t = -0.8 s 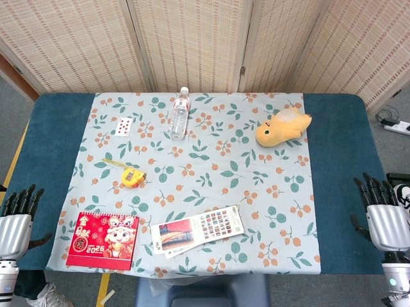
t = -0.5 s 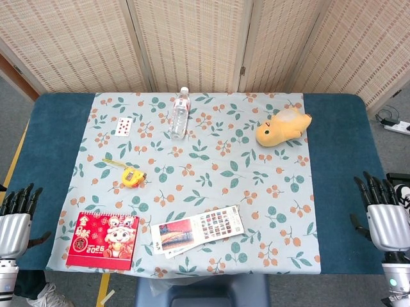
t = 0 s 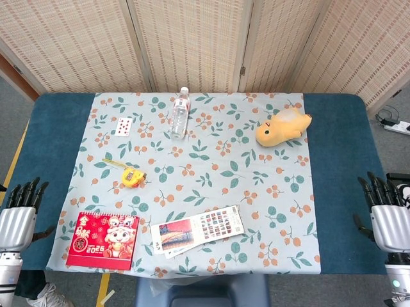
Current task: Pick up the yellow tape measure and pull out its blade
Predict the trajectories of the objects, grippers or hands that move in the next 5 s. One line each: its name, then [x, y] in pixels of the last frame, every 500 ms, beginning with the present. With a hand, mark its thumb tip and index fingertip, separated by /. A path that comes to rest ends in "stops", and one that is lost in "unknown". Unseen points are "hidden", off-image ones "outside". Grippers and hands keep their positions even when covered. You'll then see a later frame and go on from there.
yellow tape measure: [133, 177] [133, 177] [133, 177] [133, 177] [133, 177] [133, 177] [136, 175] [146, 176] [166, 179] [183, 182] [191, 184]
left hand: [54, 226]/[47, 182] [86, 204]/[90, 163] [109, 190]/[120, 157] [119, 186]/[132, 162] [125, 186]/[138, 166] [127, 185]/[138, 168] [130, 183]/[140, 165] [140, 185]/[150, 165] [160, 189]/[171, 168] [176, 192]/[188, 170] [185, 194]/[196, 172]
right hand: [354, 215]/[359, 178] [357, 214]/[362, 177] [359, 215]/[364, 177] [359, 216]/[364, 178] [357, 216]/[362, 179] [357, 217]/[363, 179] [353, 215]/[357, 177] [329, 210]/[329, 175] [281, 203]/[275, 176] [243, 198]/[234, 178] [221, 194]/[213, 176]

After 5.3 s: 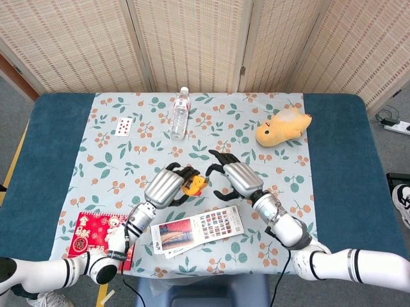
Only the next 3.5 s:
yellow tape measure: [194, 185] [195, 186] [196, 187] [194, 185] [194, 185] [188, 183] [169, 174] [156, 169]
left hand: [188, 195]/[199, 173] [189, 195]/[200, 173] [190, 196]/[201, 174] [188, 194]/[199, 173] [188, 194]/[199, 173] [181, 192]/[192, 171] [163, 184]/[173, 163] [151, 178]/[160, 157]
right hand: [215, 191]/[207, 175] [213, 191]/[207, 177] [214, 193]/[208, 179] [217, 191]/[211, 179] [216, 192]/[217, 189] [218, 191]/[218, 187] [229, 191]/[230, 187] [242, 194]/[243, 190]

